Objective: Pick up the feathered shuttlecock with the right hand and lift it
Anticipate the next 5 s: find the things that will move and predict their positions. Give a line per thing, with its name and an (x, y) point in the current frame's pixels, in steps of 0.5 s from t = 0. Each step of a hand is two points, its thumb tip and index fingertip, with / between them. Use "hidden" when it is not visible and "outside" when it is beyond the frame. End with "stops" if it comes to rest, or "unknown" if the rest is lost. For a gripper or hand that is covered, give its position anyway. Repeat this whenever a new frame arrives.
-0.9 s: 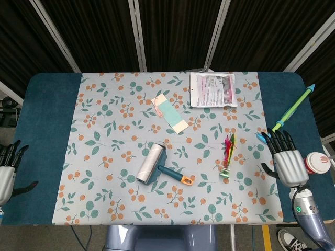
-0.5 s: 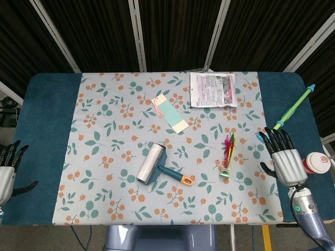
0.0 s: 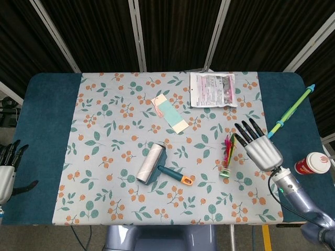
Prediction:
colorful feathered shuttlecock: (228, 156) (228, 156) (229, 156) (228, 156) (229, 156) (230, 157) (228, 156) (230, 147) (242, 134) (251, 125) (256, 127)
right robot hand: (248, 154)/(236, 135) (230, 158)/(216, 143) (228, 159)/(215, 143) (229, 153)/(217, 140) (230, 155)/(221, 142) (231, 156)/(222, 145) (230, 155)/(221, 148) (232, 149)/(223, 143) (243, 137)/(234, 132) (252, 130)/(244, 124) (259, 133)/(250, 117)

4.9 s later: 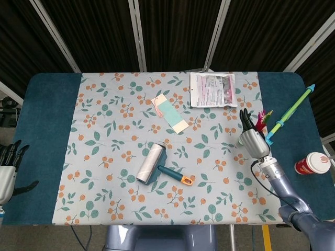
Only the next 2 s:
colorful feathered shuttlecock: (255, 126) (256, 131) (251, 136) stops
right robot hand: (259, 132)/(250, 116) (260, 136)/(249, 119) (255, 137)/(242, 127) (255, 138)/(238, 118) (263, 138)/(258, 123)

